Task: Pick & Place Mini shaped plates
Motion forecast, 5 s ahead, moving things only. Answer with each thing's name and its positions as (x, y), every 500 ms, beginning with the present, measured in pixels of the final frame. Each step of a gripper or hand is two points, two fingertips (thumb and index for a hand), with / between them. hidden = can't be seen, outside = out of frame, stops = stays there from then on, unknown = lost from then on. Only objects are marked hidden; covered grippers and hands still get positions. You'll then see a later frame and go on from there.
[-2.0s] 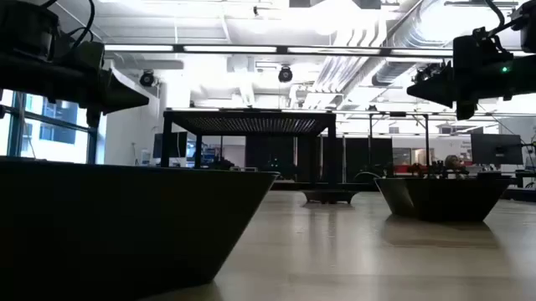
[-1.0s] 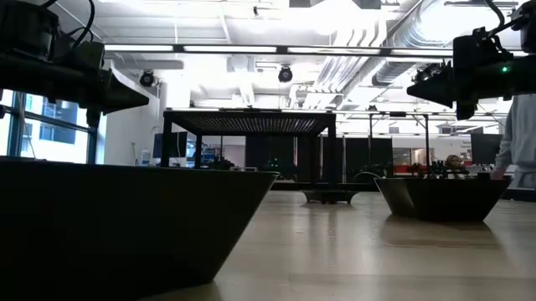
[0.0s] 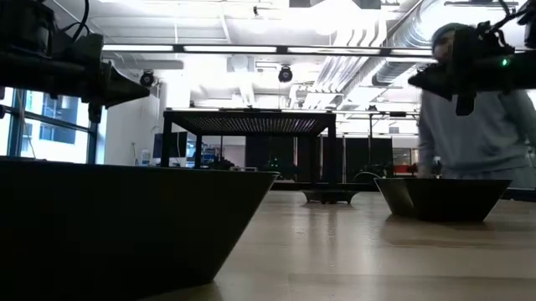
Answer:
dark deep square plate: (442, 199) (442, 199) (442, 199) (437, 198) (411, 190) (337, 81) (281, 60) (261, 109) (257, 117) stops
hand on the left: (429, 183)/(424, 188) (420, 183)/(415, 188) (425, 182)/(420, 188) (446, 181)/(441, 188) outside (424, 181)/(420, 189) (442, 179)/(438, 186) (506, 181)/(502, 187) outside (525, 149)/(530, 156) (488, 156)/(490, 163)
hand on the right: outside outside outside outside outside (477, 102)/(472, 108) (495, 103)/(490, 109) outside outside (528, 148)/(524, 156) (505, 147)/(500, 157)
robot's right gripper: (408, 78)/(409, 78) (404, 34)/(404, 34) (379, 65)/(379, 66) (415, 159)/(410, 168) (407, 182)/(406, 183) (357, 91)/(357, 92) (279, 47)/(279, 48) (274, 112)/(275, 112) (272, 118)/(272, 119) (268, 116)/(268, 117) (263, 113)/(263, 114)

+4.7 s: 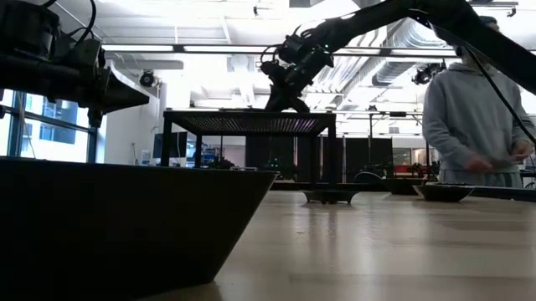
dark small square plate: hidden hidden hidden hidden hidden hidden hidden hidden hidden (138, 123) (185, 96)
hand on the left: (490, 163)/(491, 171) (486, 152)/(489, 159) outside outside (532, 176)/(533, 185) (427, 153)/(423, 160) (403, 121)/(397, 127) (400, 94)/(392, 100) (400, 95)/(390, 102) (418, 128)/(410, 139) (438, 155)/(432, 163)
hand on the right: (516, 148)/(511, 158) (497, 146)/(494, 156) outside outside outside outside outside outside outside outside outside
robot's left gripper: (148, 101)/(148, 101) (148, 101)/(148, 101) (146, 99)/(146, 99) (148, 101)/(148, 101) (132, 137)/(132, 137) (122, 155)/(133, 153) (124, 176)/(134, 176) (124, 183)/(128, 183) (126, 169)/(126, 169) (150, 99)/(150, 99) (193, 66)/(193, 66)
robot's right gripper: (264, 113)/(264, 114) (264, 105)/(264, 105) (237, 61)/(237, 61) (238, 52)/(238, 52) (316, 23)/(316, 23) (335, 15)/(335, 15) (335, 15)/(335, 15) (335, 18)/(335, 18) stops

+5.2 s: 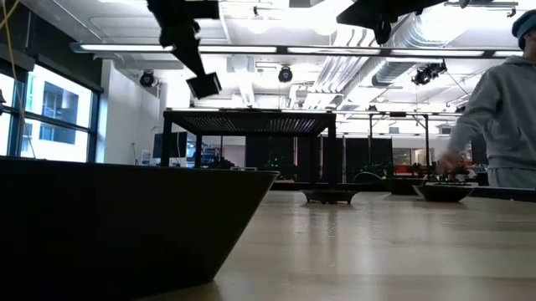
dark small square plate: (204, 85) (210, 104) (210, 108) stops
dark shallow curved plate: hidden hidden hidden hidden hidden hidden hidden hidden hidden (492, 52) (368, 55)
robot's left gripper: (204, 80)/(204, 80) (211, 98)/(211, 98) (210, 99)/(210, 101) (210, 86)/(210, 87) (198, 39)/(198, 39) (191, 52)/(191, 52) (174, 54)/(174, 54) (172, 61)/(172, 61) stops
robot's right gripper: (335, 20)/(335, 20) (335, 19)/(335, 19) (334, 19)/(334, 19) (334, 19)/(334, 19) (335, 19)/(335, 19) (350, 28)/(350, 28) (509, 32)/(497, 45) outside outside outside (322, 44)/(322, 44)

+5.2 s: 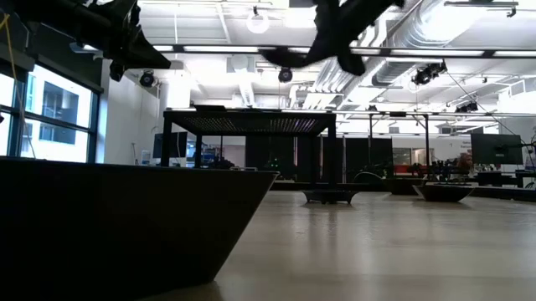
dark shallow curved plate: (285, 57) (284, 81) (282, 106) (282, 110) stops
dark angular plate: hidden hidden hidden hidden hidden hidden hidden hidden (111, 87) (180, 42) (211, 52)
robot's left gripper: (170, 65)/(170, 65) (170, 65)/(170, 65) (169, 69)/(169, 69) (164, 66)/(164, 66) (137, 77)/(137, 77) (74, 128)/(72, 125) (54, 169)/(47, 169) (41, 181)/(40, 181) (93, 96)/(93, 96) (183, 17)/(183, 17) (235, 53)/(235, 53)
robot's right gripper: (303, 67)/(303, 67) (299, 105)/(299, 105) (298, 107)/(299, 108) (303, 82)/(303, 83) (321, 55)/(321, 55) (337, 54)/(337, 54) (337, 54)/(337, 54) (337, 54)/(337, 54) (337, 55)/(337, 55) (334, 51)/(334, 51) (333, 49)/(333, 49)

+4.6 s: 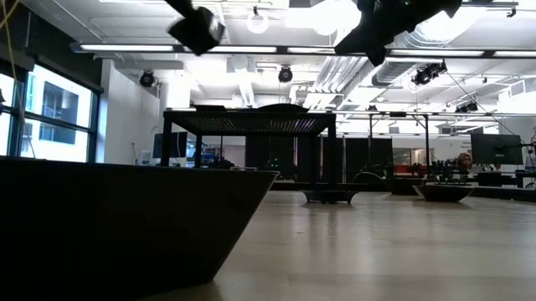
dark angular plate: (197, 31) (214, 57) (232, 83) (250, 109) (248, 114) stops
dark leaf-shaped plate: hidden hidden hidden hidden hidden hidden hidden hidden hidden (225, 155) (237, 99)
robot's left gripper: (195, 24)/(195, 24) (237, 64)/(237, 64) (243, 96)/(243, 96) (242, 105)/(242, 106) (243, 95)/(240, 98) (227, 55)/(227, 54) (172, 71)/(172, 71) (153, 131)/(153, 131) (177, 181)/(186, 174) (190, 182)/(191, 181) (220, 92)/(220, 92)

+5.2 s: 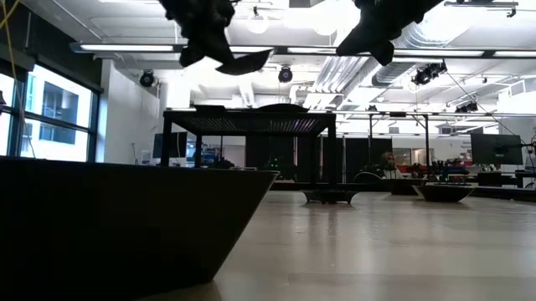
dark leaf-shaped plate: (245, 63) (276, 82) (280, 98) (282, 108) stops
dark footed plate: (329, 196) (329, 196) (329, 196) (329, 196) (329, 196) (329, 196) (329, 196) (329, 196) (329, 196) (321, 177) (274, 87)
robot's left gripper: (232, 67)/(232, 67) (266, 82)/(266, 82) (274, 102)/(274, 102) (272, 99)/(274, 97) (255, 68)/(256, 68) (223, 59)/(223, 59) (167, 72)/(167, 72) (162, 73)/(162, 73) (160, 76)/(160, 76) (161, 76)/(161, 76) (180, 71)/(181, 64)
robot's right gripper: (336, 54)/(337, 54) (336, 53)/(336, 53) (334, 51)/(334, 51) (334, 53)/(334, 53) (334, 53)/(334, 53) (335, 59)/(335, 59) (336, 77)/(336, 77) (346, 156)/(355, 161) (346, 193)/(355, 200) (340, 183)/(341, 184) (290, 84)/(290, 84)

